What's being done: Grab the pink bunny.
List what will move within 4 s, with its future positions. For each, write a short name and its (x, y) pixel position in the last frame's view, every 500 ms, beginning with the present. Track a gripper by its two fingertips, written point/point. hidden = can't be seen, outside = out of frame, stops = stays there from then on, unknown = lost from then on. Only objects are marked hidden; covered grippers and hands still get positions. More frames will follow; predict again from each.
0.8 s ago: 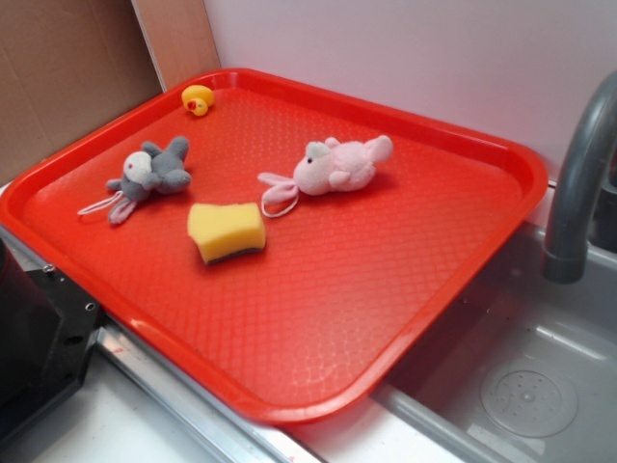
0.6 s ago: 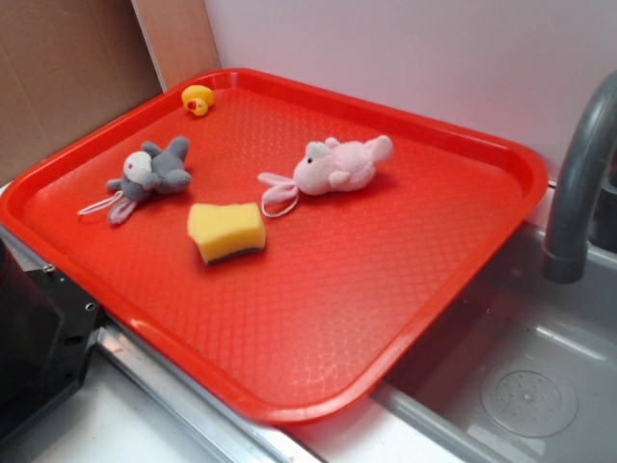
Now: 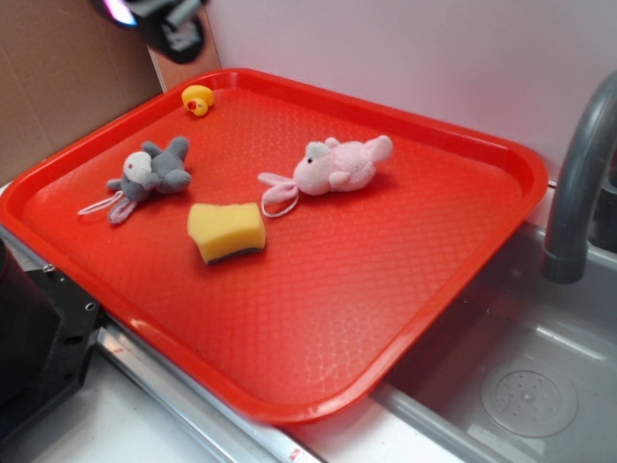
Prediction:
pink plush bunny: (330, 170) (330, 170) (330, 170) (330, 170) (330, 170) (330, 170) (332, 174) (321, 185) (221, 107)
yellow sponge: (227, 232) (227, 232) (227, 232) (227, 232) (227, 232) (227, 232) (227, 232) (224, 234) (207, 244)
robot's right gripper: (136, 22)/(182, 44) (172, 34)/(217, 59) (244, 94)/(278, 125) (267, 172)/(293, 215) (243, 159)/(280, 199) (271, 135)/(309, 172) (323, 143)/(354, 179) (340, 180)/(358, 211) (233, 110)/(252, 129)

